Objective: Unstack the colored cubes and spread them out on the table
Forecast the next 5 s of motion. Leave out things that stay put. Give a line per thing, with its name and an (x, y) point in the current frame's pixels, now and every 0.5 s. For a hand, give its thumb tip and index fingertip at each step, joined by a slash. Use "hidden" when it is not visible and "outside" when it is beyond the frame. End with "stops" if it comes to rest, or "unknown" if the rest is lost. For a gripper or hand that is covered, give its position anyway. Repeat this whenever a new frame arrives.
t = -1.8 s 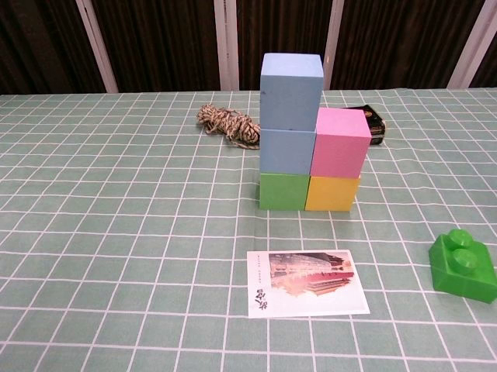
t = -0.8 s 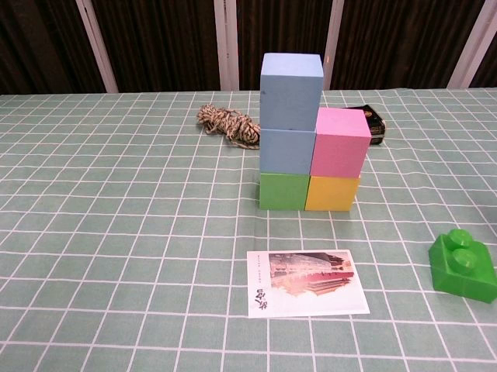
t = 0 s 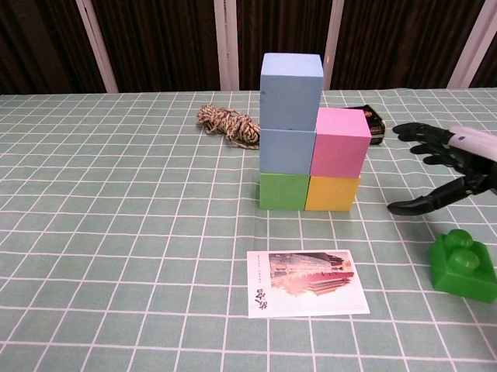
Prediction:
pink cube: (340, 143) (340, 143) (336, 144) (346, 138) (405, 105) (438, 122) (434, 160) stops
yellow cube: (332, 181) (332, 181) (328, 184) (339, 178) (406, 137) (452, 107) (452, 110) (471, 109) (489, 110) (478, 127) (476, 131)
green studded toy brick: (463, 267) (463, 267) (463, 267) (468, 262) (477, 253) (481, 249) stops
black five-fingered robot hand: (390, 208)/(394, 129) (347, 206)/(355, 138) (328, 195)/(337, 139) (336, 182)/(345, 131) (402, 146)/(409, 90) (449, 128)/(444, 64) (449, 130)/(449, 69) outside outside (488, 125)/(495, 80) outside

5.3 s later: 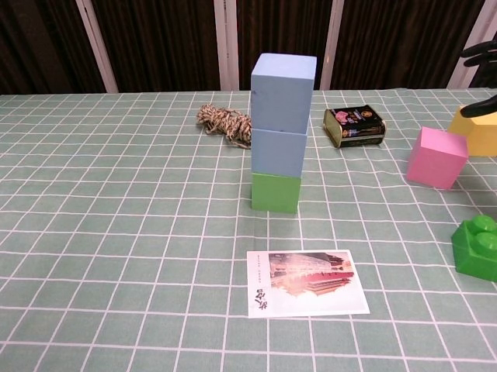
light blue cube: (283, 93) (283, 93) (283, 93) (283, 93) (283, 93) (287, 90) (318, 67) (415, 76) (467, 99) (488, 122) (495, 139)
black five-fingered robot hand: (462, 112)/(461, 54) (384, 138)/(367, 75) (325, 121)/(324, 60) (283, 103)/(297, 41) (269, 97)/(280, 43) (273, 84)/(283, 43) (306, 59)/(317, 22) (406, 69)/(406, 29) (461, 93)/(457, 53) outside outside

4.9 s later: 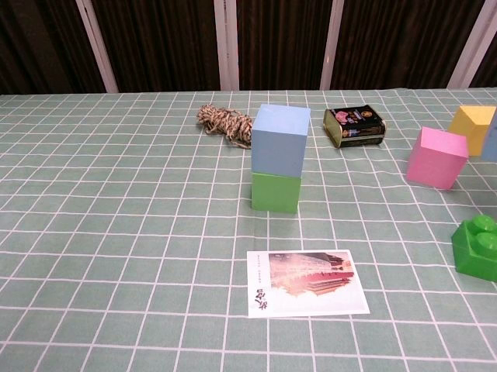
light blue cube: (495, 139) hidden (495, 194) stops
light blue cube: (280, 140) (280, 140) (280, 140) (280, 140) (280, 140) (280, 140) (278, 143) (304, 118) (366, 122) (408, 153) (424, 183)
black five-fingered robot hand: outside outside outside (450, 126)/(437, 62) (344, 141)/(339, 83) (262, 153)/(273, 97) (259, 139)/(274, 85) (284, 110)/(300, 59) (350, 113)/(359, 62) (395, 146)/(392, 92) (412, 177)/(406, 123)

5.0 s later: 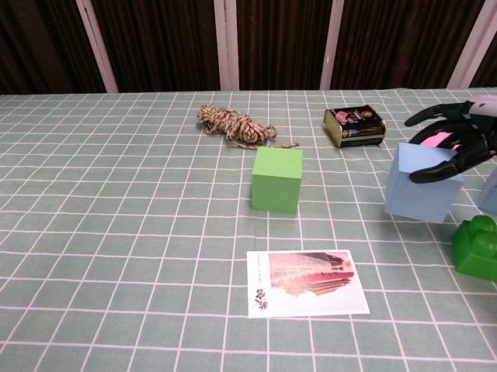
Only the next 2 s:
light blue cube: (424, 183) (405, 203) stops
black five-fingered robot hand: (412, 177)/(406, 123) (401, 194)/(395, 139) (406, 176)/(399, 118) outside outside

